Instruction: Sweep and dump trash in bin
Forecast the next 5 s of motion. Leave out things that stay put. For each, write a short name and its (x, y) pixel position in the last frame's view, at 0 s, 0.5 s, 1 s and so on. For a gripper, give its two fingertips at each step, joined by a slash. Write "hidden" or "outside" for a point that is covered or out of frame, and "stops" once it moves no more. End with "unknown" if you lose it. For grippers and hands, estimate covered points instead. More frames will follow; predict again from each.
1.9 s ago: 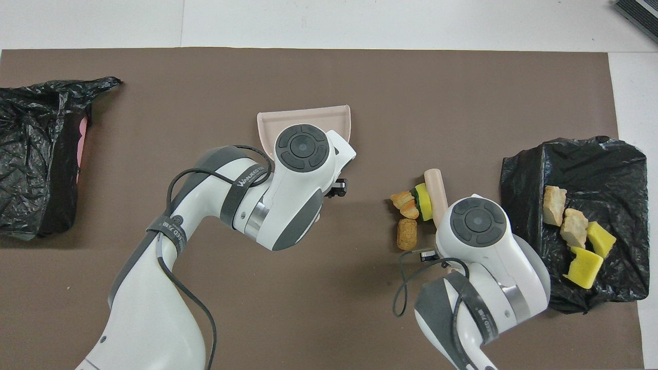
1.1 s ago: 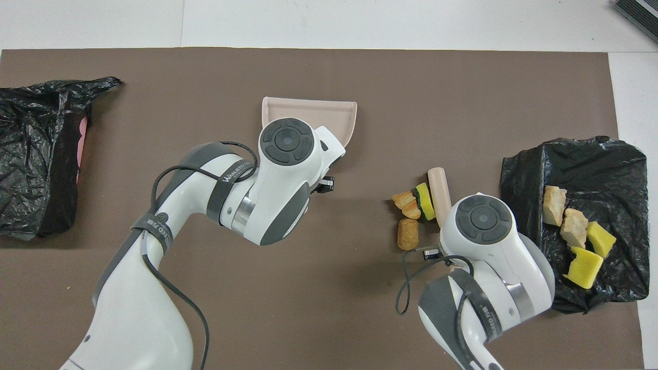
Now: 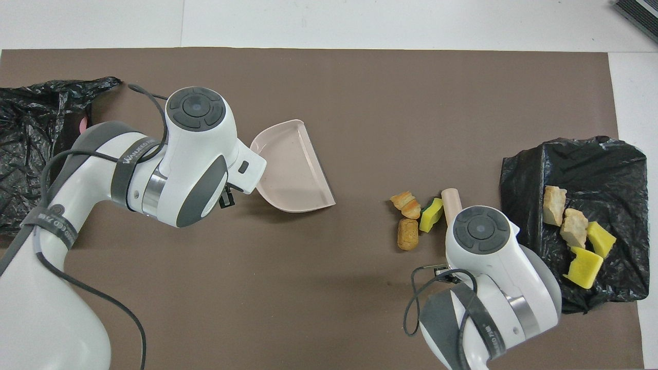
beige dustpan: (284, 169) (306, 198) (319, 216) (322, 219) (320, 217) (308, 203) (279, 175) (219, 145) (128, 144) (54, 151) (20, 152)
beige hand brush: (459, 242) (447, 244) (428, 244) (386, 246) (357, 251) (371, 271) (358, 302) (342, 315) stops
striped croissant piece: (405, 203) (404, 203) (391, 203) (352, 200) (323, 195) (306, 181) (276, 153) (218, 123) (131, 119) (54, 126) hidden
yellow-green sponge piece: (431, 214) (425, 222) (407, 226) (365, 229) (327, 231) (315, 217) (285, 189) (224, 161) (134, 160) (52, 168) hidden
brown nugget: (407, 234) (407, 234) (394, 237) (356, 244) (328, 248) (314, 233) (283, 206) (222, 179) (131, 179) (49, 187) hidden
robot's left gripper: (224, 191)/(220, 179) (246, 212)/(245, 199) (263, 231)/(262, 218) (263, 234)/(262, 221) (265, 233)/(264, 220) (252, 222)/(250, 209) (216, 191)/(213, 178) (149, 157)/(147, 143) (41, 150)/(41, 135) outside outside
robot's right gripper: (474, 276)/(462, 277) (463, 286)/(451, 286) (451, 275)/(440, 278) (400, 280)/(390, 283) (367, 287)/(357, 290) (390, 311)/(378, 314) (369, 351)/(356, 351) (350, 361)/(338, 361) (344, 360)/(333, 360) (345, 359)/(334, 360) (354, 346)/(324, 346)

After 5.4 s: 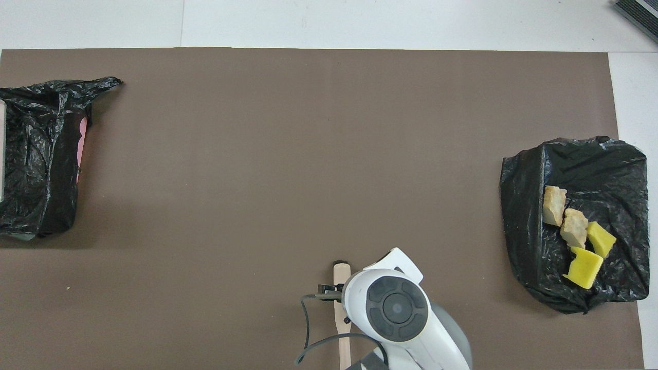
beige dustpan: (1, 151) hidden hidden (26, 124) (99, 119) (203, 128) (282, 143) (318, 149) (330, 163) stops
robot's left gripper: outside outside outside outside (34, 165)/(22, 154) (171, 178)/(159, 173) (270, 200)/(257, 197) (319, 199)/(306, 198) (335, 215)/(322, 215) (336, 215)/(323, 215) (348, 203)/(312, 204)
robot's right gripper: (377, 291)/(335, 289) (407, 240)/(364, 233) (419, 225)/(372, 215) (478, 205)/(425, 197) (570, 191)/(513, 185) (651, 194)/(588, 190) (650, 201)/(588, 196) outside/(605, 195) outside/(606, 195) outside/(600, 194) outside/(599, 193)

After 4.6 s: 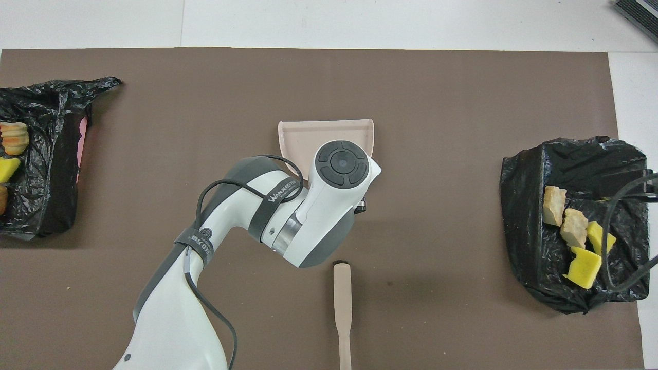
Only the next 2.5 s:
robot's left gripper: (336, 211)/(323, 211) (344, 196)/(304, 199) (274, 152)/(230, 155) (177, 134)/(129, 133) (87, 144)/(34, 142) (55, 174)/outside

